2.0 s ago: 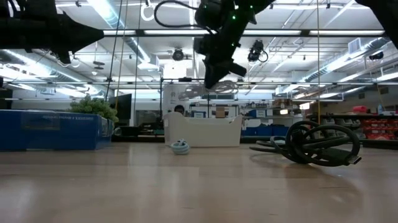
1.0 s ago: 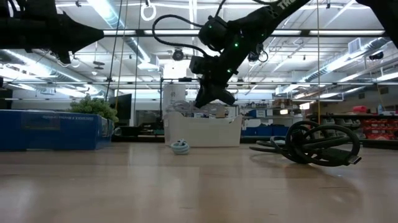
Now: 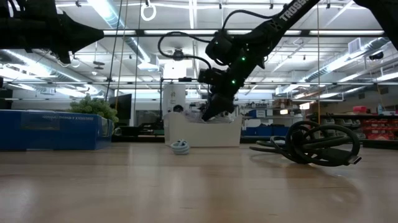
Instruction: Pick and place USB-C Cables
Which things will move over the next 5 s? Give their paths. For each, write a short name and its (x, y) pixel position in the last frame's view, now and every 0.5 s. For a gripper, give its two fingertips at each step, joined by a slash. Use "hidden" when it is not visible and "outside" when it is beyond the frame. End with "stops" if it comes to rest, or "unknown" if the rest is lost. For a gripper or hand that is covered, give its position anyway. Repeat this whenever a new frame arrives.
robot's right gripper: (202, 120)/(202, 119) (210, 130)/(209, 129) (211, 132)/(211, 129) (205, 104)/(206, 101) (194, 87)/(195, 86) (183, 28)/(186, 30) outside outside outside outside/(233, 4) (227, 16)/(224, 28)

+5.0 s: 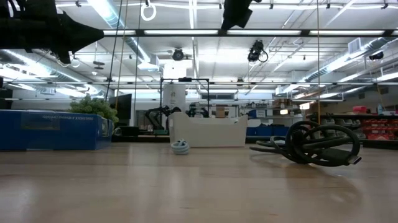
black coiled cable: (309, 145) (309, 145) (309, 145) (309, 145) (309, 145) (280, 128) (231, 99) (196, 42) (196, 8) hidden hidden
robot's right gripper: (227, 16)/(224, 28) (236, 30)/(228, 45) (267, 67)/(254, 77) (301, 115)/(277, 122) (327, 161)/(291, 158) (311, 158)/(303, 158) (256, 118)/(255, 118) (210, 61)/(209, 61) (195, 15)/(194, 15) outside outside

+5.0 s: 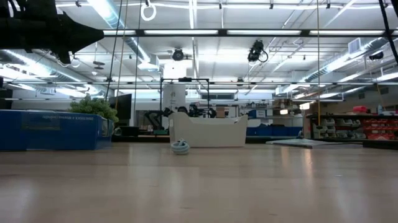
black coiled cable: hidden hidden hidden hidden (197, 33) (197, 61) (199, 76) (205, 84) (205, 98) (205, 112) (206, 116)
robot's right gripper: outside outside outside (203, 6)/(203, 6) (201, 47)/(201, 47) (200, 72)/(199, 73) (202, 89)/(202, 89) (209, 99)/(209, 98) (206, 109)/(206, 109) (209, 127)/(209, 127) (212, 133)/(212, 133)

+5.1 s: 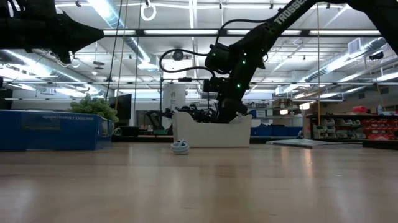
black coiled cable: (206, 116) (205, 116) (205, 116) (211, 118) (210, 116) (211, 118) (215, 119) stops
white plastic bin: (211, 131) (211, 131) (211, 131) (215, 131) (215, 131) (215, 131) (218, 131) stops
robot's right gripper: (214, 131)/(213, 130) (221, 112)/(220, 112) (186, 97)/(187, 98) (197, 125)/(198, 125) (193, 103)/(194, 103) (198, 123)/(198, 123) (193, 106)/(193, 106) (179, 89)/(180, 92) (192, 98)/(184, 100) (159, 108)/(154, 107) (189, 142)/(177, 138)

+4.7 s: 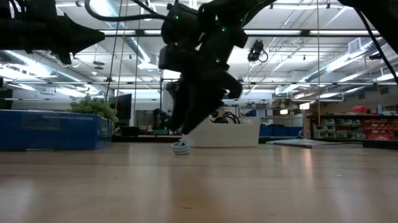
light blue coiled cable: (180, 147) (181, 147) (181, 147) (181, 147) (180, 147) (176, 130) (170, 89) (173, 49) (190, 12) hidden hidden
robot's right gripper: (181, 131)/(170, 128) (187, 141)/(176, 137) (189, 139)/(181, 135) (190, 137)/(180, 132) (190, 146)/(180, 141) (189, 148)/(188, 147) (189, 117)/(188, 117) (183, 50)/(183, 50) (202, 26)/(202, 27) outside (222, 23)/(222, 24)

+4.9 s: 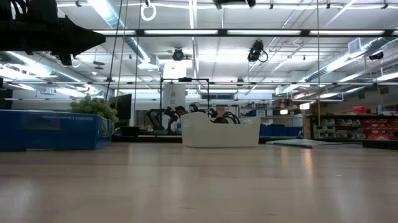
light blue coiled cable: hidden hidden (218, 95) (212, 113) (215, 120) hidden hidden hidden hidden hidden hidden
robot's right gripper: (217, 2)/(218, 3) (234, 68)/(234, 68) (220, 95)/(220, 94) (215, 113)/(215, 112) (214, 121)/(212, 119) (210, 106)/(206, 101) (194, 42)/(196, 40) outside outside outside outside

